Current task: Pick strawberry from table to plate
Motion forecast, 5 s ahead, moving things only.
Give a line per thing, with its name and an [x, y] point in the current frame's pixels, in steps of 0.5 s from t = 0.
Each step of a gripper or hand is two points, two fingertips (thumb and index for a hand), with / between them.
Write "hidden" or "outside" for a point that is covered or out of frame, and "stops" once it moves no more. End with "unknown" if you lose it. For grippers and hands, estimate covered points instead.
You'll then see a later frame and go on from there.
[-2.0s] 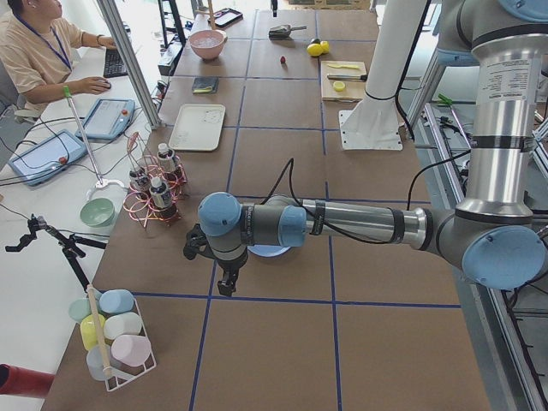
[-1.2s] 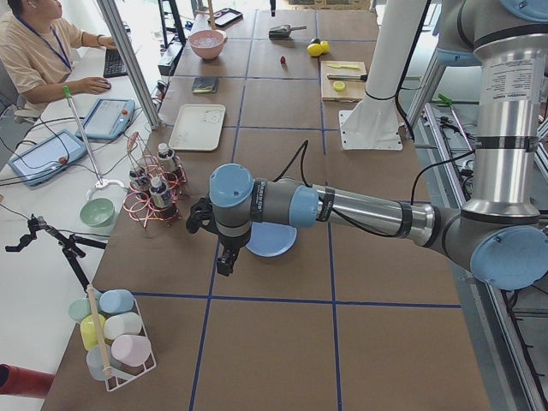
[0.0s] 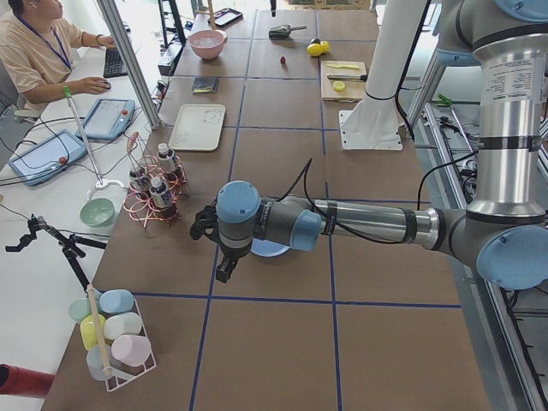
blue plate: [271, 237] [271, 237] [271, 237] [271, 237] [271, 237] [271, 237] [271, 230] [273, 216] [276, 187] [281, 154] [285, 121]
robot's left gripper: [227, 277]/[242, 250] [228, 278]/[243, 251] [236, 262]/[248, 237] [244, 260]/[254, 237] [243, 263]/[252, 240] [250, 262]/[258, 242] [254, 261]/[259, 247] [256, 240]/[257, 238] [256, 187]/[256, 185] [276, 136]/[276, 135] [283, 135]/[283, 134]

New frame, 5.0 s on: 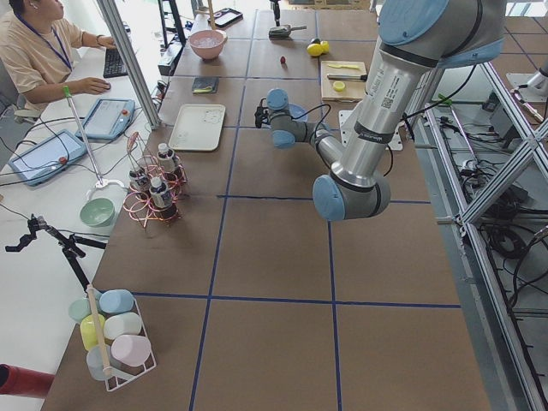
red strawberry: [283, 60] [283, 60] [283, 60] [283, 60] [283, 60] [283, 60] [283, 60] [283, 60] [282, 62] [281, 67] [285, 90]
robot's left gripper: [283, 135]/[283, 134] [282, 140]/[282, 139] [280, 141]/[281, 139] [279, 141]/[282, 125] [279, 138]/[281, 122] [278, 139]/[280, 123] [278, 139]/[280, 123] [278, 139]/[280, 123] [278, 139]/[280, 123] [278, 136]/[280, 120] [270, 133]/[273, 116]
robot's right gripper: [278, 31]/[277, 26] [278, 31]/[277, 26] [279, 33]/[277, 28] [280, 42]/[278, 37] [281, 61]/[282, 55] [283, 67]/[283, 60] [283, 69]/[283, 62] [284, 68]/[284, 64] [283, 67]/[283, 64] [281, 70]/[282, 68] [284, 94]/[286, 93]

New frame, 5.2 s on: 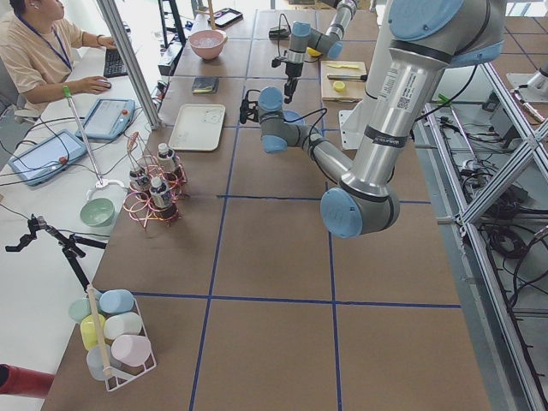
red strawberry: [287, 100] [285, 109] [282, 119] [282, 122] stops
hand on the left: [103, 80]/[111, 83] [103, 80]/[111, 83] [103, 80]/[111, 83] [99, 78]/[107, 80] [94, 75]/[100, 74] [71, 54]/[71, 50] [41, 29]/[34, 23] [21, 24]/[15, 15] stops
robot's left gripper: [265, 136]/[268, 119] [247, 163]/[253, 144] [245, 171]/[252, 152] [245, 172]/[253, 152] [245, 172]/[253, 152] [245, 173]/[253, 153] [243, 180]/[251, 160] [228, 220]/[242, 201] [218, 273]/[235, 250] [232, 291]/[247, 264] [247, 294]/[259, 265]
robot's right gripper: [286, 105]/[288, 103] [286, 123]/[289, 121] [282, 127]/[285, 124] [281, 129]/[283, 127] [281, 130]/[283, 127] [279, 129]/[286, 122] [273, 97]/[280, 92] [263, 57]/[266, 51] [265, 27]/[265, 21] [272, 17]/[271, 10] [276, 17]/[274, 10]

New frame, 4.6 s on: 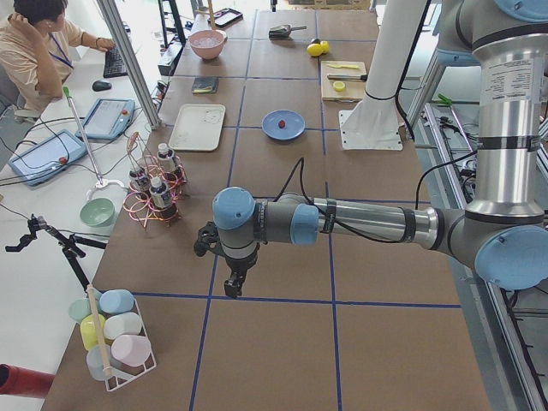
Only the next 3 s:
hand on the left: [21, 24]/[15, 15] [21, 24]/[15, 15] [22, 25]/[15, 16] [22, 26]/[15, 19] [32, 39]/[27, 35] [51, 62]/[50, 63] [69, 85]/[73, 91]
robot's left gripper: [237, 293]/[251, 265] [246, 294]/[258, 265] [240, 296]/[254, 267] [237, 295]/[250, 266] [234, 293]/[247, 265] [229, 289]/[241, 261] [226, 288]/[240, 260]

